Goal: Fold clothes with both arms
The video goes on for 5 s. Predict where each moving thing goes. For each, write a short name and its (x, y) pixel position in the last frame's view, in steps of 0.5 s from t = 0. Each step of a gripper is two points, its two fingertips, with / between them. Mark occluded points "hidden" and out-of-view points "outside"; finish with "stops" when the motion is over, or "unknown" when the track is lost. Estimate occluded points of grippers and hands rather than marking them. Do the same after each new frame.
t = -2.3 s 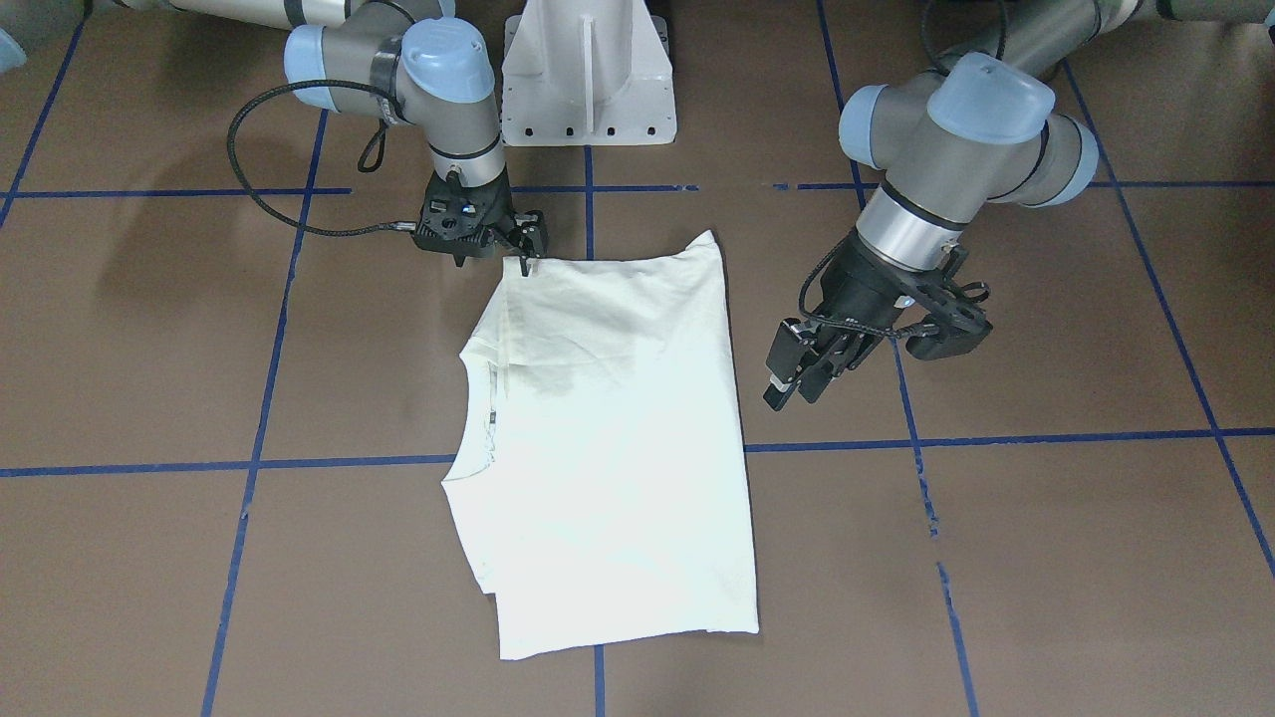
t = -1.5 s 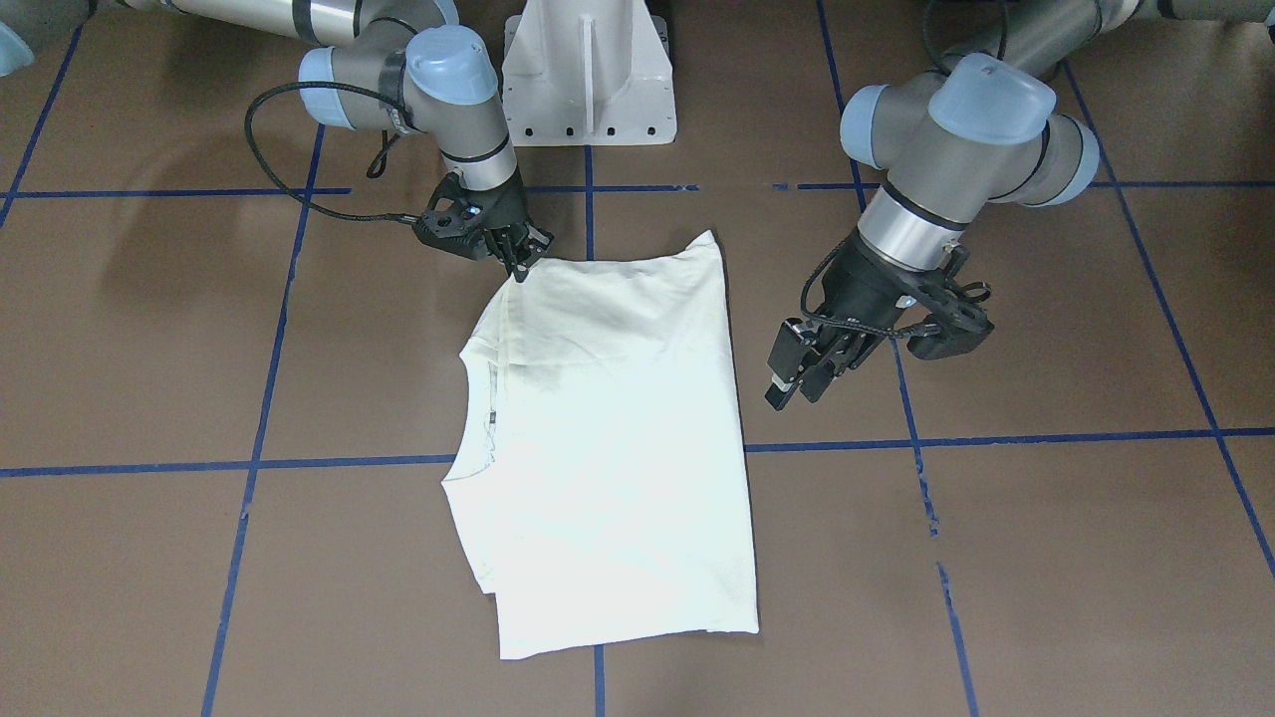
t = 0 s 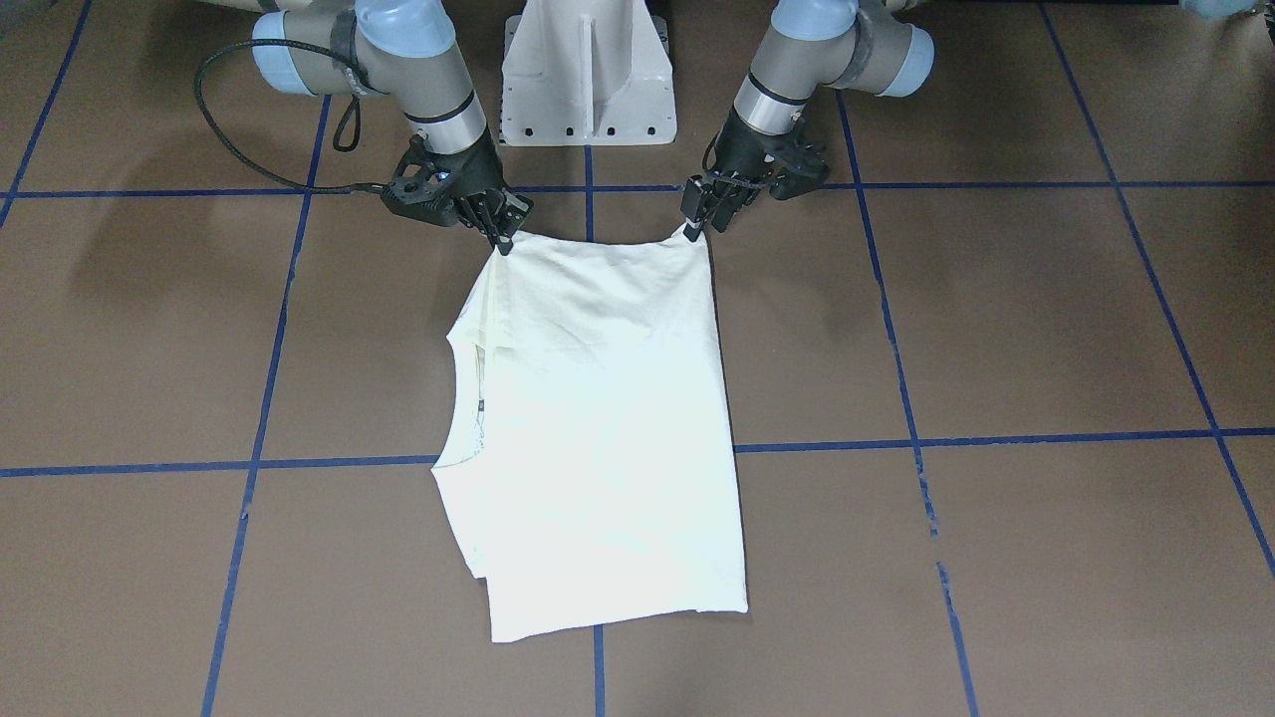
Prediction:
white T-shirt: (596, 432) (596, 432) (596, 409) (596, 343) (596, 315) (596, 340) (597, 355) (600, 360) stops
robot's left gripper: (715, 233)/(689, 241) (698, 240)/(674, 249) (685, 236)/(683, 236) (677, 136)/(675, 137) (678, 125)/(675, 126) (703, 241)/(700, 241) (713, 311)/(710, 312) (717, 359)/(715, 359) (759, 346)/(735, 345) (752, 351)/(751, 351) (726, 354)/(726, 354)
robot's right gripper: (509, 256)/(506, 255) (509, 254)/(506, 254) (506, 252)/(503, 251) (510, 164)/(508, 164) (502, 151)/(499, 150) (498, 257)/(495, 256) (503, 324)/(500, 322) (502, 352)/(499, 351) (497, 360)/(494, 359) stops

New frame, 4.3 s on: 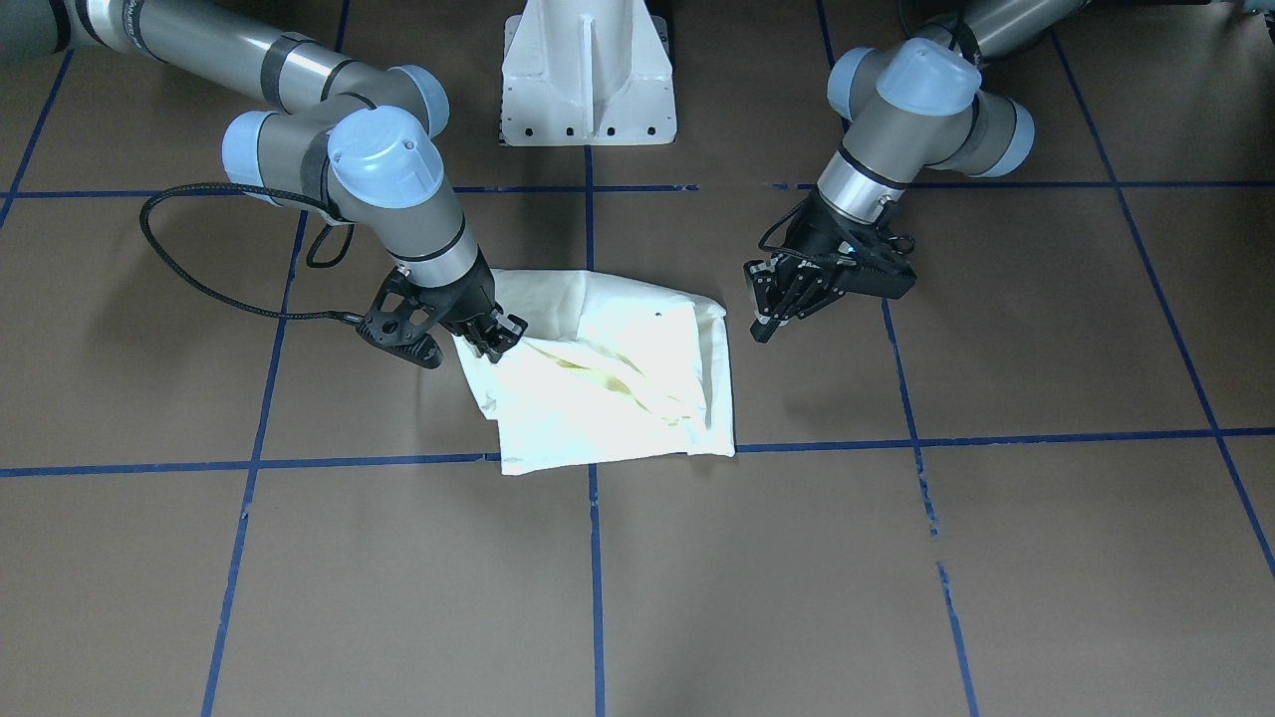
robot's left gripper: (759, 342)/(752, 341) (741, 360)/(741, 360) (711, 338)/(711, 338) (700, 286)/(700, 286) (732, 234)/(732, 234) (712, 299)/(707, 296) (707, 344)/(688, 339) (703, 363)/(689, 360) (701, 361)/(699, 361) (719, 353)/(717, 352) (727, 359)/(726, 359)
robot's right gripper: (499, 362)/(496, 360) (504, 366)/(501, 365) (505, 365)/(502, 364) (505, 365)/(501, 364) (504, 366)/(501, 365) (503, 366)/(500, 365) (504, 366)/(501, 365) (504, 365)/(501, 364) (511, 374)/(507, 373) (511, 397)/(508, 396) (518, 422)/(514, 421)

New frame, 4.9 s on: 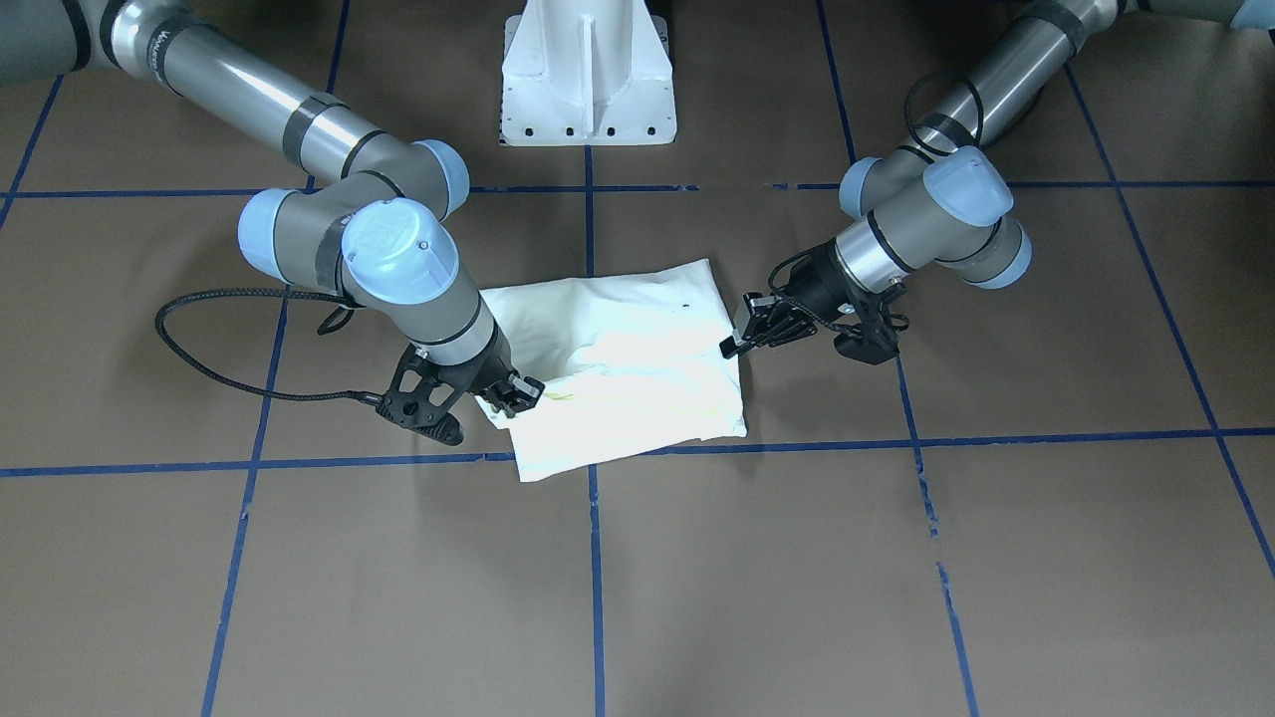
white T-shirt: (618, 364) (617, 365) (616, 366) (616, 368) (616, 370) (631, 361) (645, 353) (656, 346) stops
robot's left gripper: (726, 358)/(725, 358) (737, 366)/(733, 365) (739, 349)/(723, 345) (671, 315)/(670, 315) (671, 302)/(670, 302) (703, 301)/(702, 301) (730, 288)/(729, 288) (753, 282)/(753, 282) (773, 265)/(772, 265) (782, 272)/(782, 272) (840, 254)/(840, 254)
robot's right gripper: (517, 421)/(513, 419) (527, 445)/(481, 431) (489, 447)/(420, 427) (455, 427)/(388, 408) (452, 426)/(386, 407) (457, 425)/(390, 405) (460, 423)/(394, 404) (463, 421)/(397, 402) (467, 419)/(400, 400) (469, 418)/(403, 399) (433, 411)/(367, 392)

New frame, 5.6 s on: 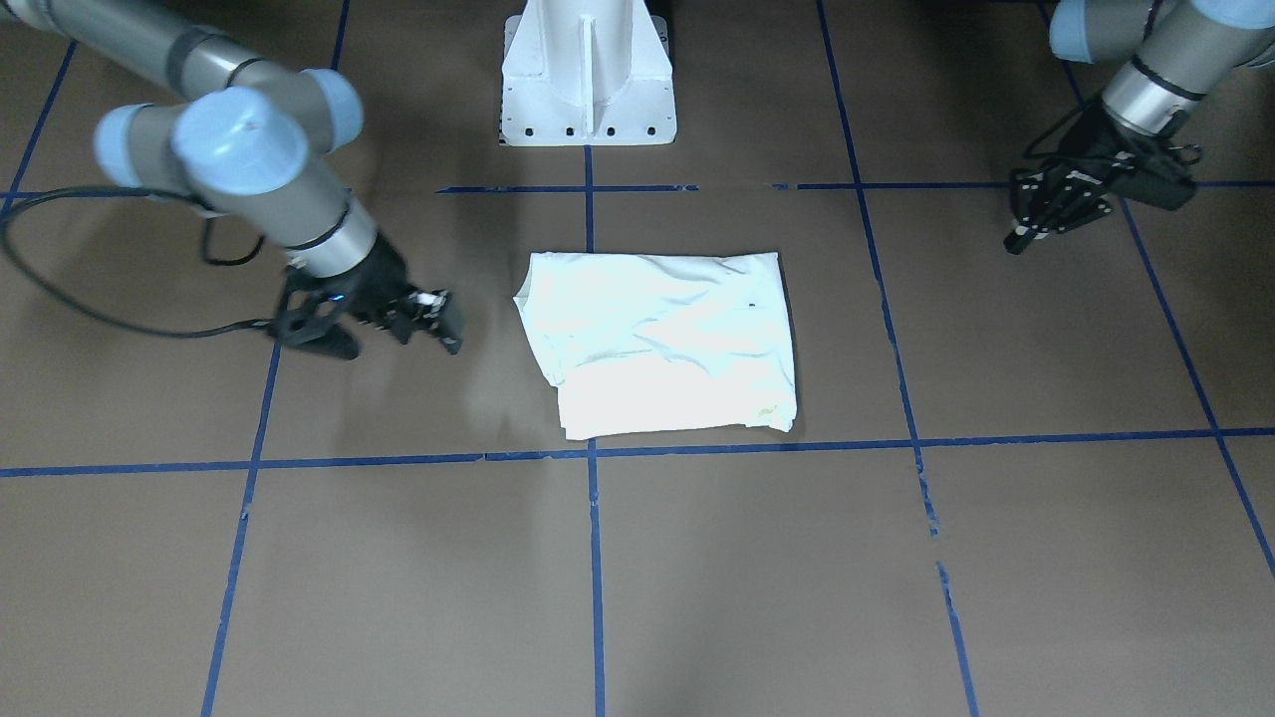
robot's left gripper: (1007, 253)/(1007, 253) (1043, 253)/(1043, 253) (1045, 253)/(1045, 253) (1047, 252)/(1046, 252) (1049, 251)/(1049, 251) (1114, 238)/(1114, 238) outside outside outside outside outside
robot's right gripper: (461, 352)/(404, 342) (546, 320)/(544, 319) (599, 345)/(599, 345) (628, 418)/(628, 418) (579, 492)/(579, 492) (332, 457)/(332, 457) (6, 343)/(6, 343) outside outside outside outside

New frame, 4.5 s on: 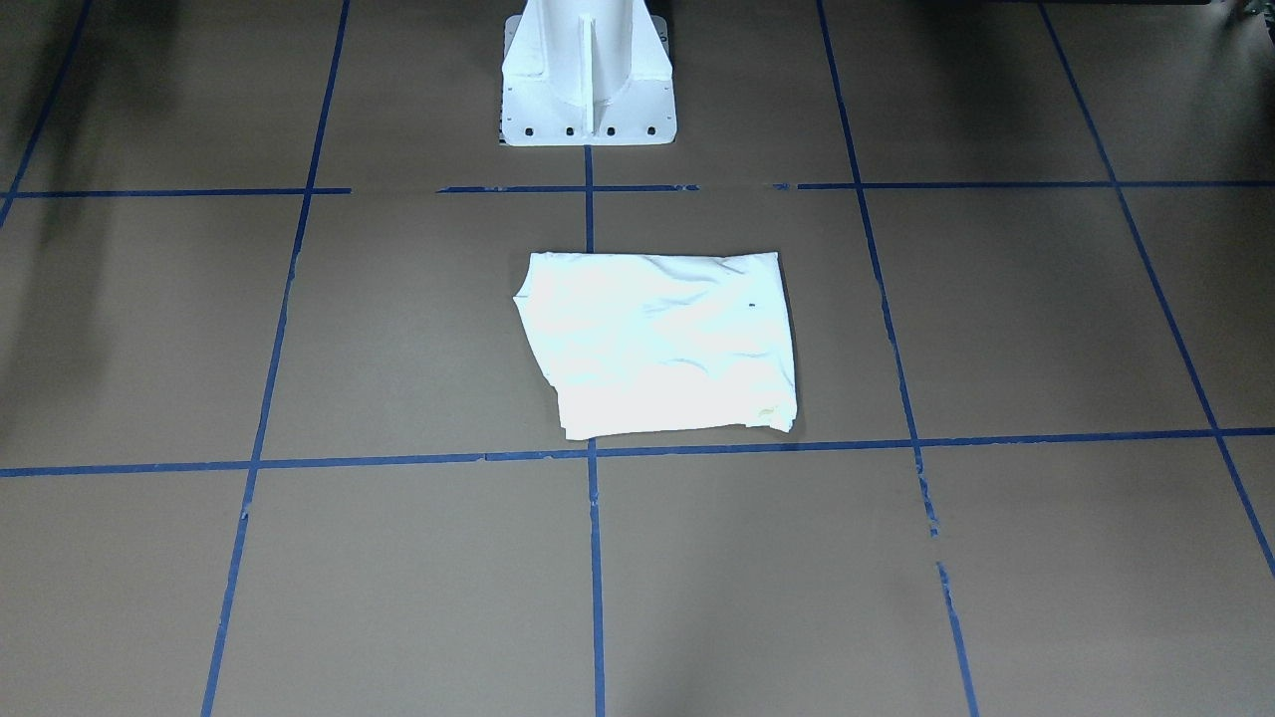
robot's left gripper: outside outside outside outside outside/(1273, 166) outside/(1269, 166) outside/(1269, 165) outside/(1268, 166) outside/(1270, 175) outside outside

